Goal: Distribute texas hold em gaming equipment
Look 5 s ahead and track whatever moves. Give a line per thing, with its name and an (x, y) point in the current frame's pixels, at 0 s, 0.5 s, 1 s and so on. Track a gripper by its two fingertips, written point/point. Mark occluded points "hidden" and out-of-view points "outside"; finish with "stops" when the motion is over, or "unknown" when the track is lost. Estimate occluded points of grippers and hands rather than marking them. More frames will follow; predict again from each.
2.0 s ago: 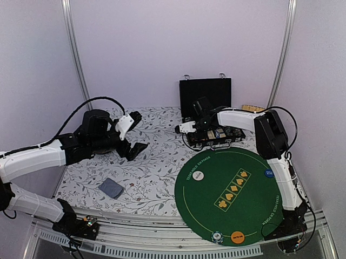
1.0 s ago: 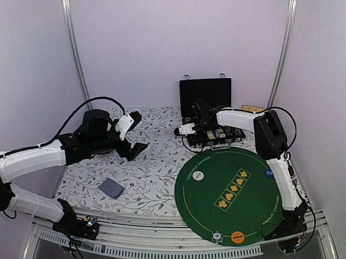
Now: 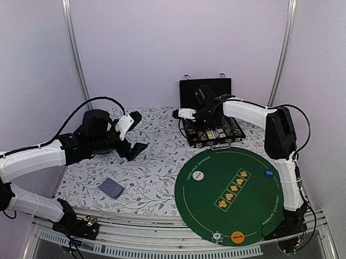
stack of poker chips: hidden (216, 129) (260, 165) (262, 159) (261, 162) stops
robot's left gripper: (133, 128)/(147, 145) (132, 127)/(147, 143) (131, 125)/(146, 141) (132, 124)/(147, 141) (132, 124)/(147, 141) (132, 125)/(147, 141) (132, 125)/(147, 142) (133, 125)/(147, 142) (133, 126)/(148, 143) (107, 153)/(127, 152) (98, 183)/(119, 175)
robot's right gripper: (188, 127)/(188, 124) (218, 124)/(220, 124) (263, 162)/(265, 163) (265, 155)/(266, 157) (264, 157)/(269, 163) (258, 147)/(273, 152) (256, 163)/(268, 163) (257, 163)/(264, 163) (244, 143)/(262, 141) (230, 102)/(248, 95) (223, 111)/(239, 105)

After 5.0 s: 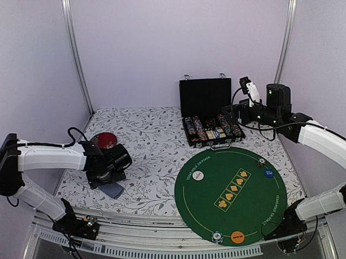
blue-backed card deck: (111, 188) (112, 189) (113, 190) (115, 190) (120, 192) (133, 195) (134, 195) (135, 194) stops
blue-backed playing card: (111, 187) (112, 188) (113, 189) (115, 189) (120, 191) (133, 195) (134, 194) (135, 194) stops
robot's left gripper: (98, 182)/(119, 175) (100, 189)/(118, 178) (103, 191)/(122, 181) (104, 190)/(120, 182) (118, 185)/(134, 185) (139, 187)/(155, 197) (140, 172)/(155, 188) (139, 156)/(153, 175) (126, 179)/(130, 201) (128, 183)/(132, 204) (131, 190)/(134, 206)
robot's right gripper: (223, 109)/(239, 103) (221, 119)/(237, 112) (219, 123)/(234, 116) (219, 124)/(234, 116) (219, 125)/(234, 117) (218, 127)/(232, 120) (216, 128)/(230, 121) (216, 128)/(229, 120) (217, 124)/(229, 116) (216, 125)/(229, 117) (214, 127)/(227, 120)

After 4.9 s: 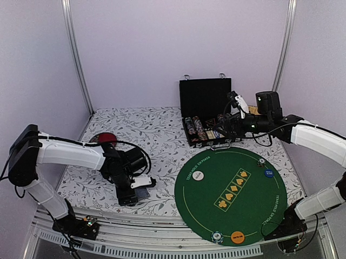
blue-backed card deck: (136, 194) (141, 192) (146, 190) (151, 187) (151, 187) (151, 186) (152, 186) (153, 185) (151, 181) (149, 176) (148, 174)
blue-backed playing card: (136, 194) (141, 192) (146, 189) (151, 186) (151, 186) (151, 185) (152, 185) (153, 184) (151, 179) (149, 174) (148, 173)
robot's left gripper: (130, 187)/(133, 206) (137, 189)/(139, 201) (151, 181)/(155, 199) (138, 179)/(143, 200) (142, 180)/(146, 199) (147, 183)/(151, 199) (151, 182)/(154, 197) (152, 183)/(156, 194) (149, 178)/(152, 189) (147, 170)/(151, 182) (147, 170)/(151, 182)
robot's right gripper: (215, 127)/(227, 120) (212, 131)/(225, 123) (209, 146)/(221, 140) (192, 162)/(203, 159) (171, 175)/(180, 175) (166, 179)/(175, 180) (165, 179)/(172, 181) (165, 180)/(173, 181) (164, 178)/(171, 181) (156, 171)/(163, 175) (153, 172)/(158, 176)

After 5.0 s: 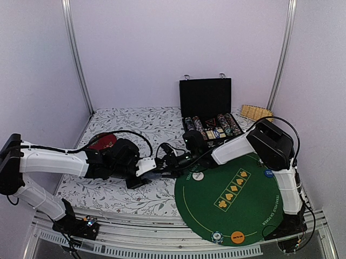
blue-backed playing card: (148, 173) (148, 174) (148, 172) (148, 171) (149, 170) (149, 170) (150, 170) (151, 169) stops
robot's left gripper: (147, 170)/(151, 182) (145, 166)/(151, 185) (143, 159)/(150, 180) (146, 164)/(150, 179) stops
robot's right gripper: (153, 172)/(158, 176) (154, 175)/(154, 175) (154, 169)/(155, 170) (154, 169)/(154, 169) (153, 169)/(155, 172) (156, 169)/(159, 170) (159, 168)/(159, 168) (160, 167)/(161, 168) (161, 168)/(164, 169) (162, 167)/(162, 167) (161, 161)/(161, 161)

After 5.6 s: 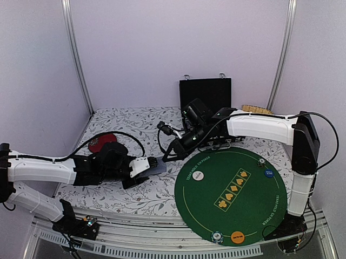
blue-backed playing card: (155, 166) (174, 146) (193, 127) (206, 129) (208, 131) (213, 133) (220, 136) (226, 141) (221, 155) (207, 201) (196, 231)
robot's right gripper: (163, 160)/(163, 160) (171, 142)/(171, 142) (198, 121)/(198, 121) (214, 125)/(214, 125) (216, 126)/(216, 126) (220, 127)/(220, 127) (228, 131)/(228, 131) (232, 133)/(232, 133) (231, 144)/(231, 144) (211, 206)/(211, 206) (201, 221)/(201, 221)

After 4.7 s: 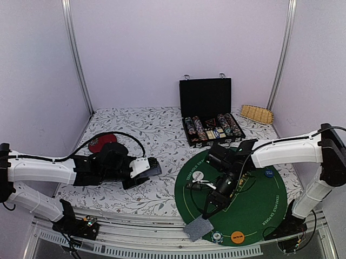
blue-backed playing card: (198, 228) (193, 233) stops
blue-backed playing card: (148, 169) (148, 169) (148, 169) (148, 169) (148, 167) (148, 167) (148, 167) (148, 167) (149, 167) (154, 166) (156, 165)
robot's right gripper: (204, 218)/(204, 218) (199, 223)/(199, 223) (200, 225)/(201, 224) (189, 186)/(199, 170) (171, 162)/(183, 153) (161, 163)/(168, 163) (148, 159)/(157, 162) (151, 166)/(158, 167) (156, 163)/(159, 163) (162, 163)/(162, 163) (169, 152)/(169, 152)

